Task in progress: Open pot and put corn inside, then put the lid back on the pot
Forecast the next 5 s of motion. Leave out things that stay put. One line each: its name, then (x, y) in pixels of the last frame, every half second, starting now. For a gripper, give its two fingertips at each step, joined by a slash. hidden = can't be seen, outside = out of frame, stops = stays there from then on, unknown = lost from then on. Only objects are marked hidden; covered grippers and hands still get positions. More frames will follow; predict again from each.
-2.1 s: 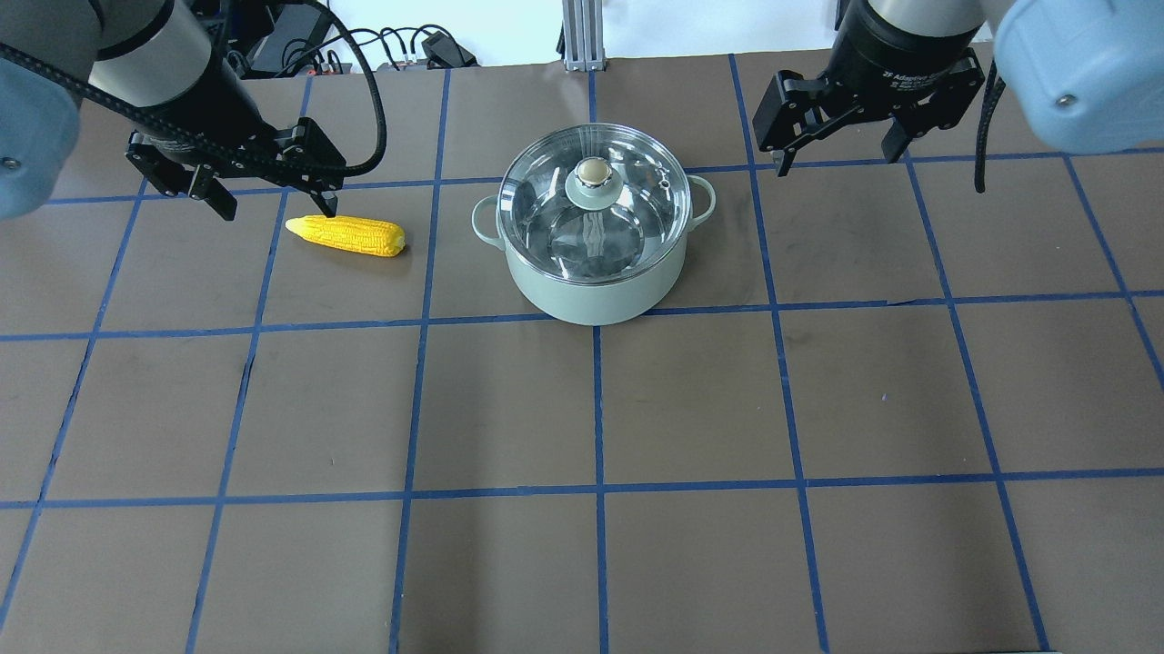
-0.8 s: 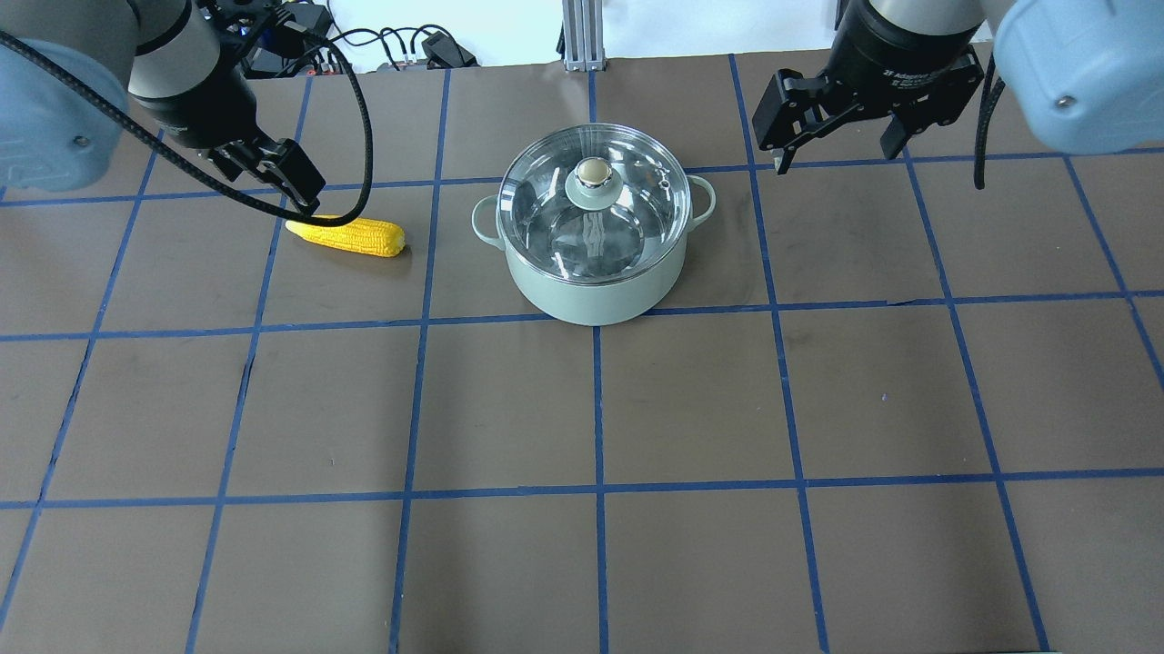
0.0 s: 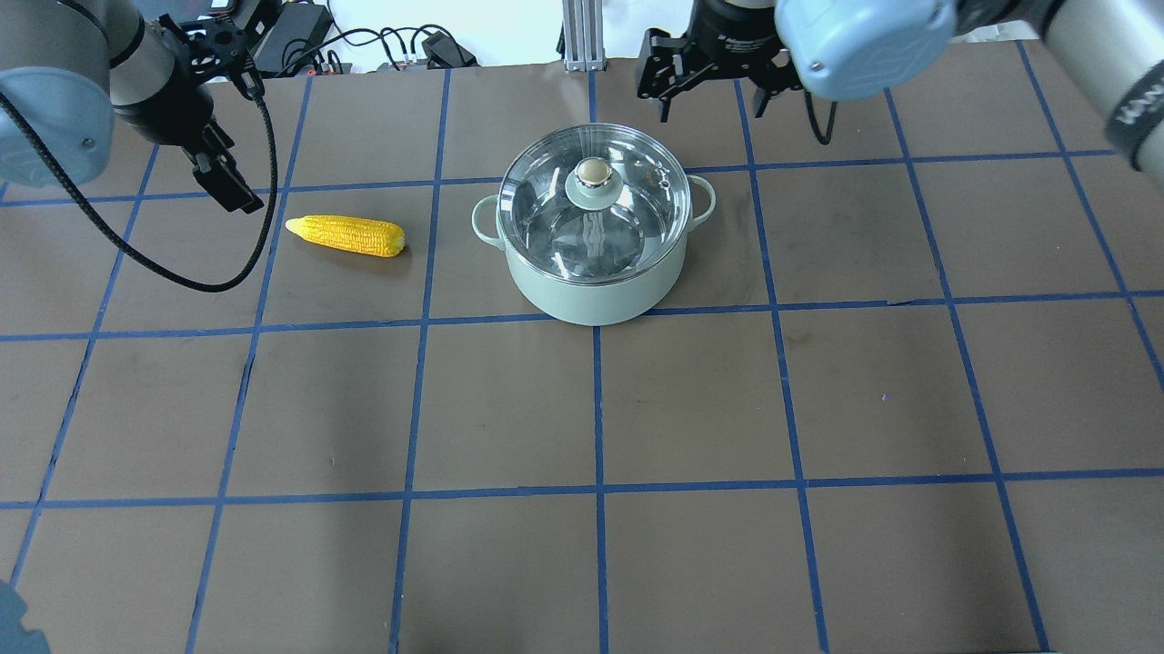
yellow corn cob: (347, 234) (347, 234) (347, 234) (347, 234) (347, 234) (347, 234) (347, 236) (351, 218) (391, 196) (445, 175) (498, 155)
glass pot lid: (593, 202) (593, 202) (593, 202) (593, 202) (593, 202) (597, 195) (652, 190) (776, 214) (823, 220) (834, 216) (845, 212)
robot's left gripper: (227, 150)/(255, 206) (265, 155)/(281, 210) (286, 162)/(294, 217) (312, 186)/(315, 238) (326, 192)/(323, 244) (342, 203)/(337, 253) (347, 217)/(342, 257) (352, 212)/(349, 238) (339, 170)/(339, 194) (401, 150)/(408, 176) (486, 147)/(495, 172)
robot's right gripper: (668, 118)/(754, 115) (575, 146)/(650, 147) (563, 155)/(634, 156) (557, 170)/(620, 169) (564, 174)/(611, 173) (571, 167)/(608, 166) (607, 148)/(649, 145) (757, 160)/(808, 155) (793, 180)/(845, 175) (818, 163)/(868, 159) (819, 161)/(869, 157)

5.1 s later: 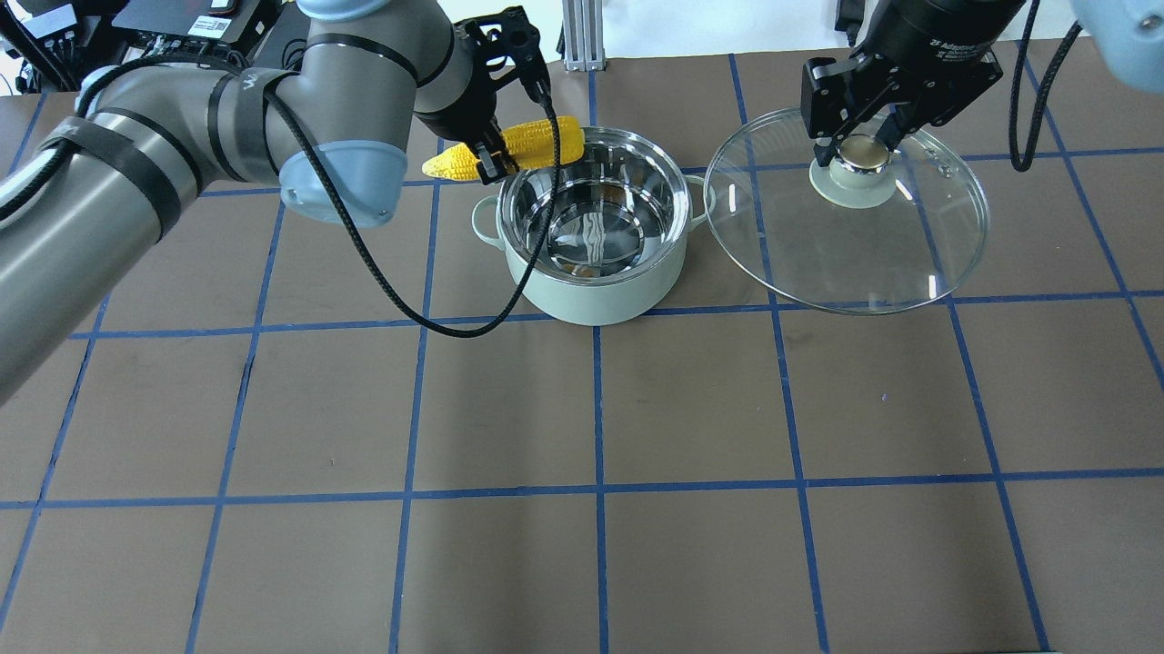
yellow corn cob: (507, 151) (570, 175) (586, 196) (593, 217) (598, 236) stops
glass pot lid: (848, 211) (848, 211) (848, 211) (848, 211) (845, 207) (827, 175) (693, 178) (625, 193) (603, 203) stops
robot's left gripper: (500, 145)/(510, 170) (562, 170)/(571, 194) (576, 190)/(585, 213) (572, 187)/(592, 226) (554, 162)/(594, 213) (482, 128)/(544, 164) (376, 139)/(452, 157) (309, 202)/(399, 203) (268, 223)/(362, 218) (254, 224)/(350, 221) (275, 224)/(365, 214)
robot's right gripper: (819, 161)/(869, 157) (819, 161)/(869, 156) (819, 161)/(869, 157) (819, 161)/(869, 156) (819, 160)/(869, 155) (806, 132)/(855, 127) (669, 131)/(713, 128) (587, 166)/(627, 165) (580, 174)/(618, 173) (576, 172)/(613, 171) (572, 170)/(609, 169)

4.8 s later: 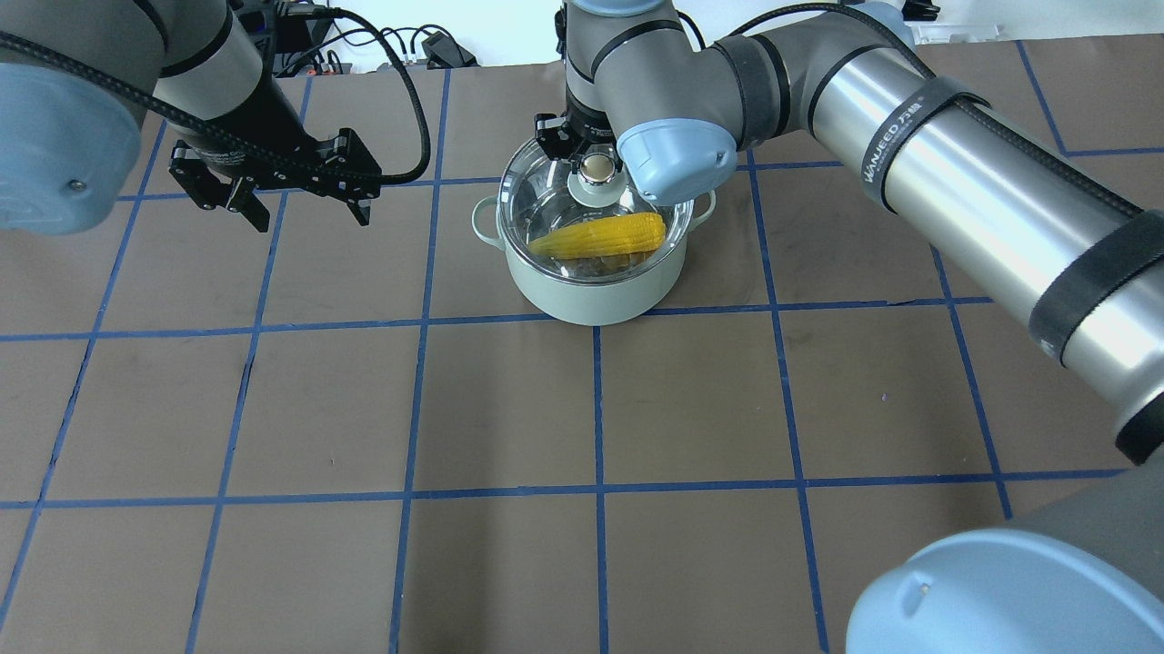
robot's left gripper: (271, 224)/(362, 218) (277, 224)/(365, 210) (272, 222)/(360, 207) (268, 224)/(357, 208) (270, 228)/(358, 213) (272, 228)/(360, 213) (273, 229)/(361, 214) (262, 228)/(352, 216) (240, 227)/(332, 219) stops
robot's right gripper: (573, 170)/(610, 169) (572, 171)/(609, 170) (570, 172)/(607, 171) (570, 172)/(606, 171) (570, 173)/(606, 172) (570, 174)/(607, 173) (554, 165)/(624, 162) (599, 150)/(679, 143) (735, 186)/(829, 177) (785, 210)/(885, 203) (783, 212)/(883, 206)

